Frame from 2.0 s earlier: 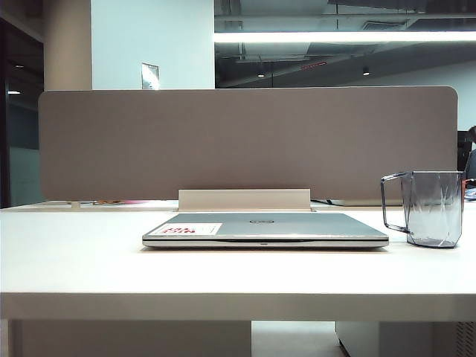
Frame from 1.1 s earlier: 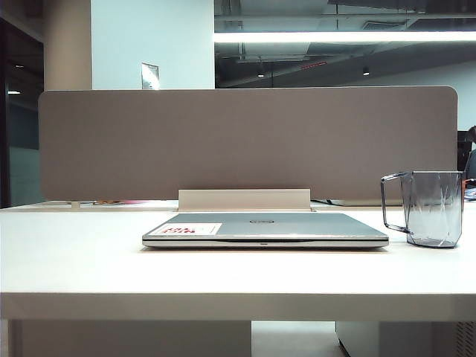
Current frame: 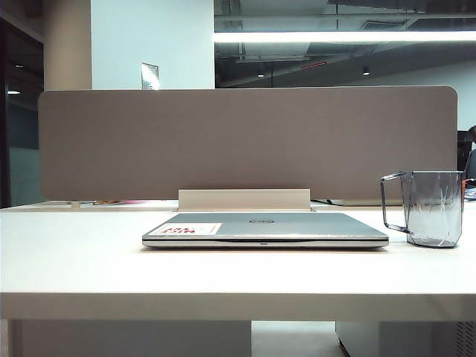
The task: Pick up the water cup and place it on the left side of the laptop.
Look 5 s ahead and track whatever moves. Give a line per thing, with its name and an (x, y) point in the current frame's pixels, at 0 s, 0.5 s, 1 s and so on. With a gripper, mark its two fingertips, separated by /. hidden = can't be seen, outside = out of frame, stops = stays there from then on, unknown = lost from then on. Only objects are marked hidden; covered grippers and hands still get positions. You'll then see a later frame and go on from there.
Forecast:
robot's left gripper: outside outside outside (211, 29)/(211, 29) (306, 81)/(310, 80) (352, 145)/(368, 142) (363, 173)/(390, 170) (367, 195)/(393, 193) (365, 196)/(391, 196) (367, 190)/(391, 189) (372, 191)/(392, 190)

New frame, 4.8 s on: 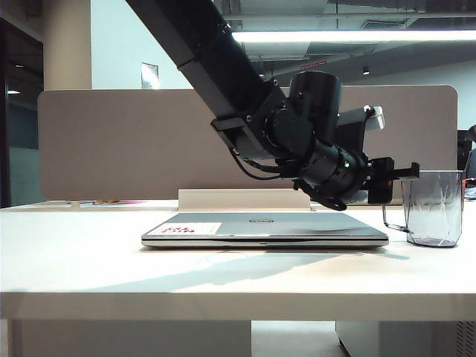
clear water cup with handle: (428, 208) (429, 206) (430, 204) (432, 170) (368, 142) (299, 129) (222, 120) (182, 116) (155, 143) (146, 169) (140, 192)
robot's left gripper: (370, 195)/(390, 195) (382, 189)/(388, 188) (386, 182)/(386, 182) (389, 149)/(389, 149) (339, 125)/(339, 125) (265, 113)/(266, 113) (202, 109)/(203, 109) (142, 98)/(143, 98) (128, 127)/(129, 127) (116, 151)/(116, 151) (107, 173)/(108, 173)

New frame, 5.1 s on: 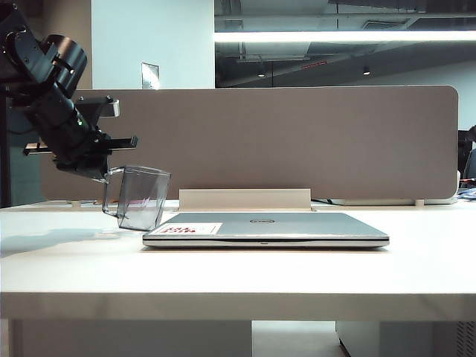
clear water cup with handle: (139, 198) (127, 201) (123, 203) stops
robot's left gripper: (106, 178)/(106, 178) (92, 181)/(93, 181) (88, 188)/(88, 188) (86, 199)/(86, 199) (79, 187)/(79, 187) (69, 148)/(69, 148) (35, 96)/(35, 96) outside outside outside outside

